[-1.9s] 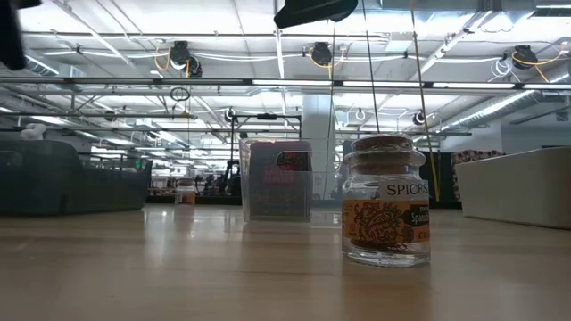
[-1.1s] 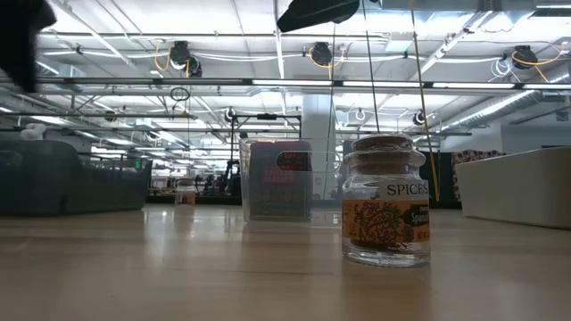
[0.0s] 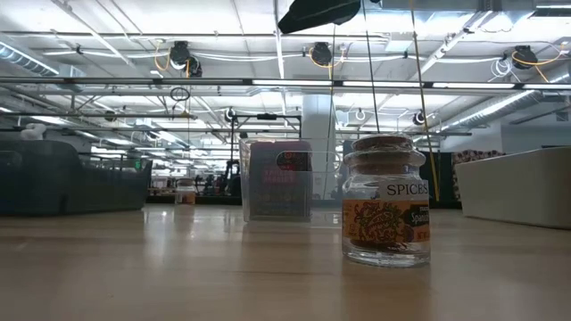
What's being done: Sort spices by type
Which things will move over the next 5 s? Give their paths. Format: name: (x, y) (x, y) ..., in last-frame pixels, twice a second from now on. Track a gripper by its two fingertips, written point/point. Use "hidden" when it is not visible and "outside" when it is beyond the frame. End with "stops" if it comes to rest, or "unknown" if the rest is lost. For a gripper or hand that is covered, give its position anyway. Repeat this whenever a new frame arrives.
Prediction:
red spice tin: hidden hidden hidden hidden hidden (50, 56) (228, 66) (283, 105) (289, 133) (286, 151) (284, 168)
robot's left gripper: outside outside outside outside outside (58, 47)/(38, 25) (225, 59)/(225, 52) (282, 107)/(281, 105) (288, 127)/(287, 126) (278, 141)/(275, 140) (280, 155)/(276, 154)
robot's right gripper: (291, 18)/(282, 30) (291, 18)/(283, 31) (291, 18)/(282, 31) (291, 18)/(282, 31) (292, 20)/(283, 31) (334, 59)/(327, 62) (356, 98)/(350, 97) (387, 94)/(383, 97) (399, 68)/(396, 75) (394, 73)/(390, 80) (394, 73)/(390, 79)

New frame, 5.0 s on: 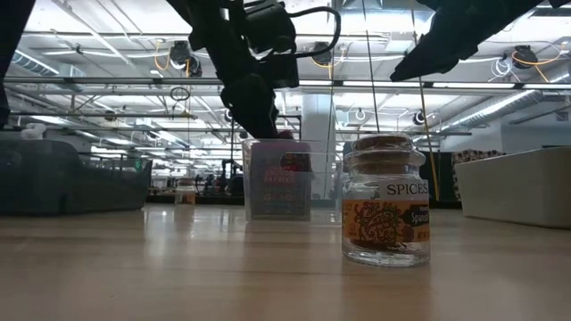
red spice tin: (284, 168) (287, 180) stops
robot's left gripper: (280, 155)/(276, 154) (282, 154)/(278, 154) (273, 127)/(270, 120) (202, 35)/(196, 9) outside outside outside outside outside outside outside
robot's right gripper: (394, 73)/(390, 79) (394, 73)/(391, 80) (394, 73)/(391, 80) (393, 62)/(388, 72) (392, 61)/(388, 72) (383, 71)/(378, 81) (366, 37)/(357, 53) (363, 33)/(352, 50) stops

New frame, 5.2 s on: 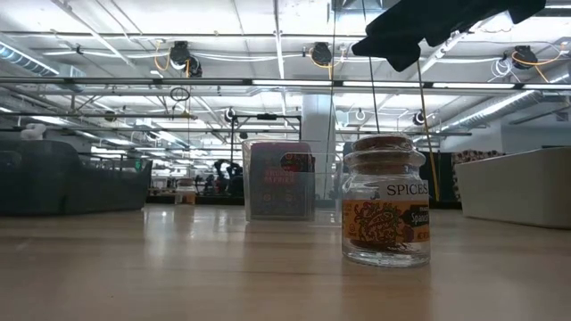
glass spice jar with orange label: hidden hidden hidden hidden (108, 126) (115, 148) (123, 177) hidden hidden hidden hidden
robot's left gripper: outside outside outside (88, 81)/(89, 71) (106, 108)/(116, 106) (114, 148)/(124, 147) (119, 170)/(131, 168) (124, 178)/(138, 176) (136, 160)/(149, 155) (141, 117)/(150, 111) (204, 2)/outside
robot's right gripper: (363, 34)/(353, 50) (363, 34)/(353, 50) (363, 34)/(353, 50) (363, 34)/(352, 50) (363, 34)/(353, 50) (363, 34)/(353, 50) (363, 34)/(353, 50) (363, 34)/(353, 50) (363, 34)/(353, 50) (362, 33)/(353, 51) (427, 21)/(419, 51)

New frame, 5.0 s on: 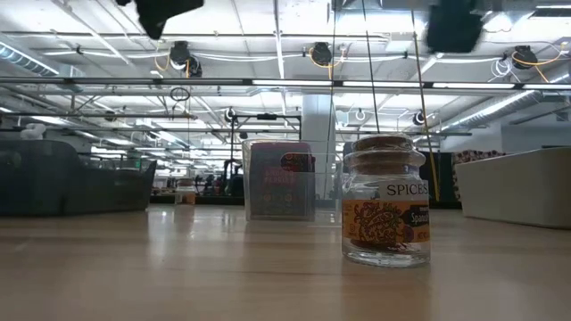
glass spice jar with orange label: hidden hidden hidden hidden hidden hidden hidden hidden (355, 9) (313, 51) (242, 120)
robot's left gripper: (204, 2)/outside outside outside outside outside outside outside outside outside outside outside
robot's right gripper: (427, 21)/(419, 51) outside outside outside outside outside outside outside outside (292, 85)/(292, 106) (184, 155)/(189, 165)

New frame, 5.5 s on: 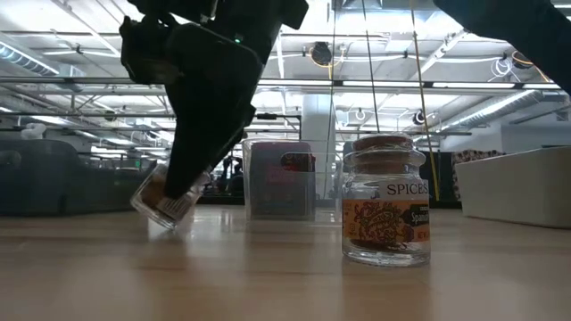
glass spice jar with orange label: (171, 190) (203, 197) (234, 205) (250, 209) (264, 212) (267, 212) (268, 212) (259, 210) (256, 209) (257, 209) (254, 156)
robot's left gripper: outside outside outside outside (144, 9)/outside (114, 42)/outside (212, 108)/(175, 64) (263, 171)/(258, 161) (261, 197)/(256, 208) (254, 228)/(246, 242) (255, 228)/(246, 241)
robot's right gripper: (178, 200)/(183, 201) (184, 205)/(191, 206) (197, 169)/(200, 169) (304, 134)/(290, 133) (309, 55)/(291, 69) (284, 92)/(272, 103) (321, 17)/(312, 27) outside outside stops

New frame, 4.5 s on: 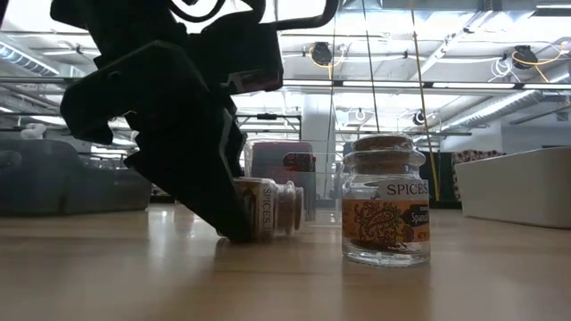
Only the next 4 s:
glass spice jar with orange label: (257, 209) (254, 156) (239, 95) (185, 13) (159, 2) hidden hidden hidden hidden
robot's left gripper: (254, 228)/(246, 242) (255, 228)/(246, 241) (252, 105)/(239, 98) (193, 30)/outside (183, 7)/outside outside outside outside outside
robot's right gripper: outside outside outside (319, 22)/(321, 30) outside outside outside outside outside

